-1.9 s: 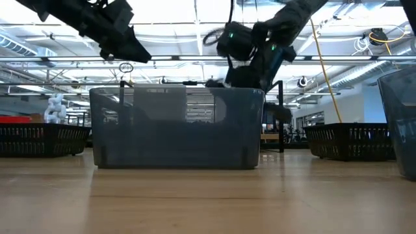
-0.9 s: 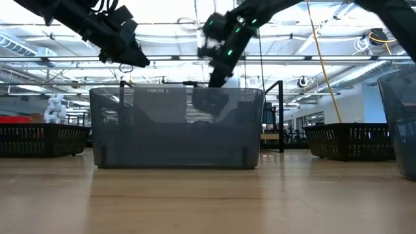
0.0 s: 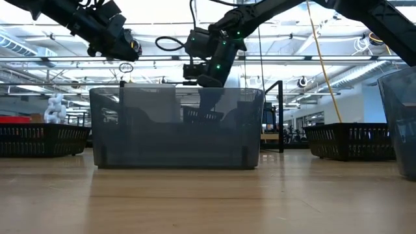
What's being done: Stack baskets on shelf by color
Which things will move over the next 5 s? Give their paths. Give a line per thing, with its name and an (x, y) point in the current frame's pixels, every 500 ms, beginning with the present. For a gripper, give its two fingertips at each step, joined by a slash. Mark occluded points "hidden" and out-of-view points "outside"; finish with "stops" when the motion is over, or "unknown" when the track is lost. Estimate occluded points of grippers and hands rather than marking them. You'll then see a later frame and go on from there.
black slotted basket: (40, 140) (40, 140) (40, 140) (35, 132) (35, 133) (38, 140) (38, 140) (38, 140) (38, 138) (39, 138) (42, 140)
translucent gray bin: (177, 128) (177, 128) (177, 128) (177, 128) (177, 128) (177, 128) (169, 121) (127, 83) (128, 80) (145, 91) (169, 110)
left gripper: (134, 61)/(138, 57) (134, 62)/(138, 58) (100, 86)/(104, 81) (88, 127)/(98, 123) (89, 118)/(97, 114) (80, 94)/(86, 91) (55, 96)/(61, 95) (51, 99)/(57, 97) (49, 99)/(55, 97) stops
right gripper: (198, 118)/(203, 119) (191, 117)/(198, 119) (203, 52)/(209, 58) (229, 41)/(230, 52) (228, 38)/(230, 49) (182, 48)/(184, 56) (101, 82)/(105, 87) (70, 117)/(77, 123) (78, 130)/(86, 135) (91, 122)/(103, 127) (105, 107)/(119, 113)

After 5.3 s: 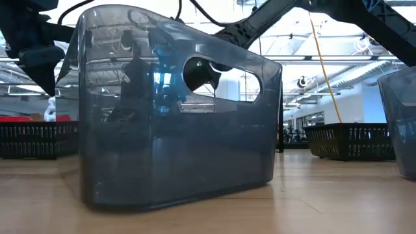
black slotted basket: (42, 140) (47, 137) (90, 100) (157, 43) (191, 49) (203, 98) (202, 106) (200, 113) (199, 121) stops
translucent gray bin: (169, 110) (169, 110) (165, 110) (158, 109) stops
left gripper: (51, 97)/(55, 95) (54, 95)/(58, 93) (42, 86)/(47, 83) (21, 72)/(26, 68) (13, 66)/(18, 62) (14, 66)/(19, 62) (38, 73)/(44, 69) (63, 80)/(69, 75) (88, 86)/(94, 82) (133, 58)/(140, 52) (136, 59)/(142, 54)
right gripper: (105, 120)/(117, 124) (106, 120)/(115, 124) (130, 89)/(137, 93) (168, 38)/(175, 42) (192, 47)/(198, 50) (205, 94)/(211, 97) (241, 92)/(248, 93) (278, 90)/(285, 89) (315, 88)/(322, 85) (382, 116)/(396, 116) (382, 116)/(400, 117)

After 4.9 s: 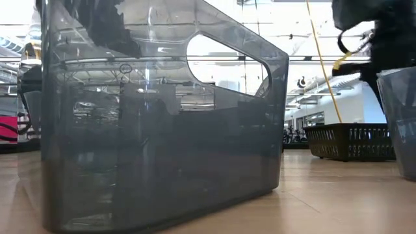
black slotted basket: (354, 141) (354, 141) (334, 135) (281, 99) (210, 42) (214, 66) (217, 90) (212, 101) (206, 111) (202, 119) (202, 119)
translucent gray bin: (155, 109) (155, 109) (155, 109) (155, 109) (155, 109) (155, 109) (155, 109) (155, 109) (155, 109) (161, 109) (195, 108)
left gripper: (136, 59)/(142, 54) (136, 60)/(142, 55) (137, 73)/(143, 69) (139, 86)/(145, 82) (138, 91)/(143, 87) (132, 94)/(138, 90) (125, 96)/(133, 93) (127, 96)/(134, 92) (128, 95)/(134, 91) (131, 94)/(137, 90) (136, 93)/(143, 88)
right gripper: (384, 114)/(400, 116) (375, 122)/(398, 121) (369, 130)/(382, 129) (312, 91)/(318, 91) (214, 38)/(220, 42) (212, 61)/(218, 65) (209, 84)/(215, 87) (216, 77)/(221, 80) (222, 69)/(228, 73) (230, 65)/(239, 70) (245, 74)/(273, 81)

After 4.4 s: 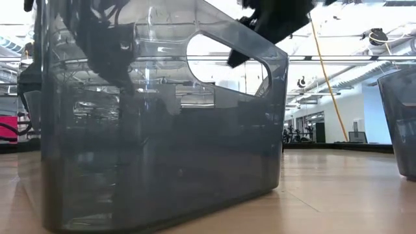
translucent gray bin: (155, 109) (188, 109) (221, 108) (237, 33) (240, 49) (244, 78) (246, 105) (248, 116) stops
left gripper: (129, 94)/(135, 90) (135, 93)/(142, 89) (141, 92)/(149, 87) (138, 81)/(146, 74) (139, 70)/(147, 64) (139, 69)/(147, 63) (138, 70)/(145, 64) (128, 70)/(134, 64) (72, 39)/(81, 36) (21, 53)/(33, 51) (3, 89)/(10, 87)
right gripper: (228, 63)/(233, 68) (242, 72)/(266, 79) (257, 81)/(300, 91) (268, 19)/(286, 20) (252, 40)/(258, 42) (251, 69)/(256, 72) (254, 96)/(258, 99) (251, 86)/(255, 90) (242, 34)/(258, 52) (249, 4)/(269, 30) (258, 0)/(276, 24)

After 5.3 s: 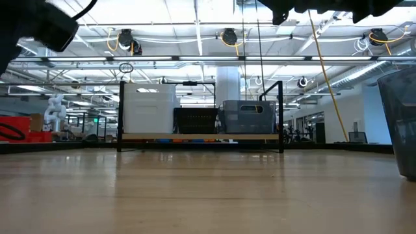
translucent gray bin: hidden hidden hidden hidden hidden (3, 122) (39, 121) (98, 119) (158, 117) (198, 86) (239, 56)
left gripper: (0, 94)/(0, 91) (18, 107)/(21, 103) (35, 119)/(43, 116) (39, 64)/(65, 66) (0, 81)/(0, 81) (0, 101)/(5, 100) (32, 93)/(40, 89) (85, 81)/(94, 73) (138, 68)/(148, 57) (137, 71)/(147, 60) (137, 74)/(146, 64)
right gripper: (257, 0)/(276, 25) (258, 0)/(276, 24) (259, 0)/(276, 23) (257, 0)/(276, 25) (257, 0)/(276, 25) (255, 0)/(274, 25) (239, 6)/(258, 34) (215, 17)/(233, 48) (190, 27)/(208, 62) (237, 22)/(251, 45) (283, 17)/(294, 28)

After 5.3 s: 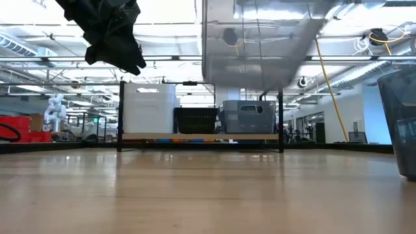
translucent gray bin: (263, 38) (250, 19) (246, 65) (248, 86) (248, 103) (248, 109) stops
translucent gray bin: (403, 124) (403, 124) (403, 124) (403, 124) (403, 124) (403, 124) (403, 124) (403, 124) (406, 114) (408, 105) (411, 96)
left gripper: (136, 75)/(146, 66) (144, 73)/(153, 64) (145, 75)/(153, 66) (147, 78)/(155, 70) (141, 81)/(149, 74) (138, 79)/(146, 73) (149, 81)/(156, 71) (164, 84)/(168, 71) (166, 87)/(171, 74) (168, 90)/(173, 77) (170, 93)/(175, 81)
right gripper: (311, 14)/(320, 18) (272, 19)/(278, 22) (266, 62)/(270, 66) (268, 81)/(272, 83) (263, 69)/(270, 71) (250, 37)/(255, 38) (308, 25)/(326, 28) (390, 23)/(410, 19) (398, 29)/(412, 27) (405, 36)/(414, 35) (413, 42)/(415, 42)

